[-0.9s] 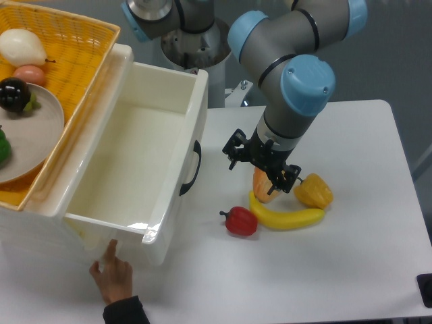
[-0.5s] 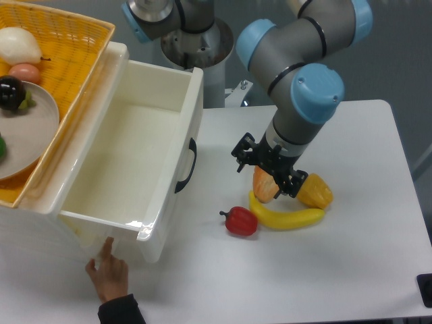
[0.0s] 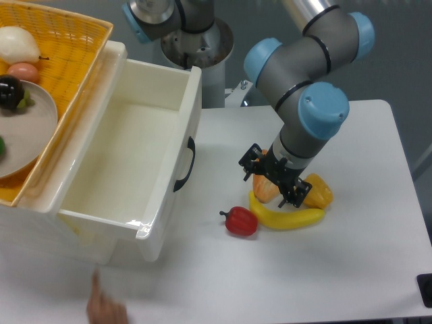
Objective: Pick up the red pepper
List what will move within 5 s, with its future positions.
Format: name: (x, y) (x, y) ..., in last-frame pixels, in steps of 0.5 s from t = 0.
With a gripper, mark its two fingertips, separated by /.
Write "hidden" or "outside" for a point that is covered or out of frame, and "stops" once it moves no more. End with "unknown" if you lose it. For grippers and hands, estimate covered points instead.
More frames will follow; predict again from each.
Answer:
gripper: (279, 203)/(248, 179) (285, 215)/(253, 192) (289, 227)/(257, 205) (280, 233)/(258, 203) (259, 242)/(251, 208) (249, 245)/(247, 210) (248, 239)/(247, 204) (244, 236)/(244, 202) (243, 236)/(243, 202) (242, 239)/(242, 206) (242, 238)/(241, 210)

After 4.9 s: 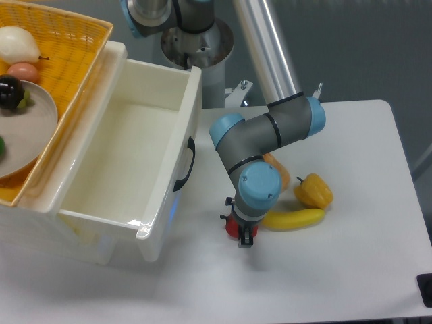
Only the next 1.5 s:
red pepper: (242, 225) (244, 227) (249, 229) (252, 219)
gripper: (242, 238)/(241, 210) (242, 236)/(242, 212) (248, 241)/(247, 217) (257, 236)/(253, 211)

